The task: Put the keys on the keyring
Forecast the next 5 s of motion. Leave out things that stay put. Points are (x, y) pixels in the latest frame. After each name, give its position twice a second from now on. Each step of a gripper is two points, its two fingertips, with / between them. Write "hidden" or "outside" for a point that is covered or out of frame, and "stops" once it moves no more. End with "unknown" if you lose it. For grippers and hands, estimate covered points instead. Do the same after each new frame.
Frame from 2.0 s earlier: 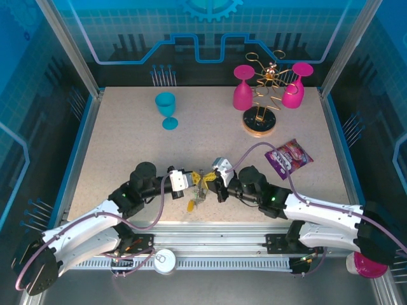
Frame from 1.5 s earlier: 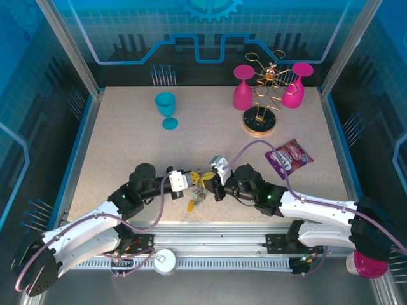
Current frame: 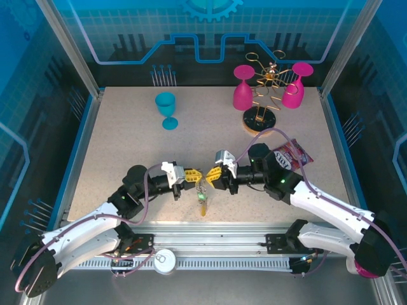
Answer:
robot's left gripper: (202, 176)/(202, 176) (203, 175)/(203, 175) (205, 173)/(205, 173) (205, 173)/(205, 173) (205, 173)/(205, 173) (205, 173)/(205, 173) (205, 172)/(205, 172) (199, 166)/(202, 175) (200, 169)/(202, 178) (203, 176)/(203, 176) (203, 173)/(203, 174)

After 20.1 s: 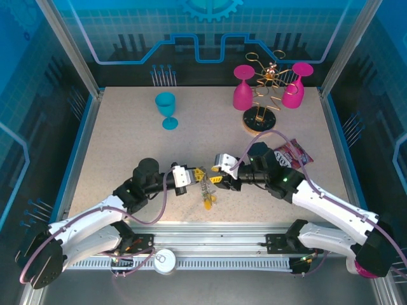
robot's right gripper: (211, 179)/(213, 170) (211, 175)/(213, 170) (209, 173)/(209, 172) (210, 172)/(211, 170) (210, 173)/(210, 173) (207, 176)/(208, 169) (208, 174)/(209, 169) (208, 173)/(208, 173) (207, 172)/(207, 172) (205, 172)/(205, 172) (212, 174)/(215, 166)

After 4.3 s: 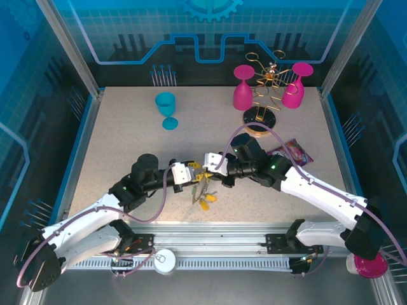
metal keyring plate with tagged keys: (202, 188) (203, 186) (204, 185) (204, 184) (206, 185) (207, 186) (200, 182) (180, 170) (178, 167) (196, 175) (205, 178)
key with dark and yellow head: (205, 176) (206, 176) (206, 176) (207, 175) (208, 173) (210, 172) (203, 166) (185, 155) (176, 150) hidden (234, 172)
robot's left gripper: (201, 168)/(203, 174) (202, 172)/(202, 172) (202, 169)/(202, 170) (203, 169)/(203, 169) (203, 168)/(203, 169) (203, 169)/(203, 169) (199, 159)/(205, 179) (158, 130)/(183, 146) (124, 132)/(151, 132) (131, 141)/(157, 142) (132, 141)/(157, 143)
robot's right gripper: (206, 173)/(206, 173) (205, 173)/(205, 172) (213, 179)/(216, 171) (205, 176)/(208, 168) (206, 171)/(207, 171) (209, 166)/(209, 166) (213, 166)/(213, 165) (194, 153)/(194, 152) (192, 156)/(192, 156) (229, 173)/(229, 172) (252, 171)/(255, 162)

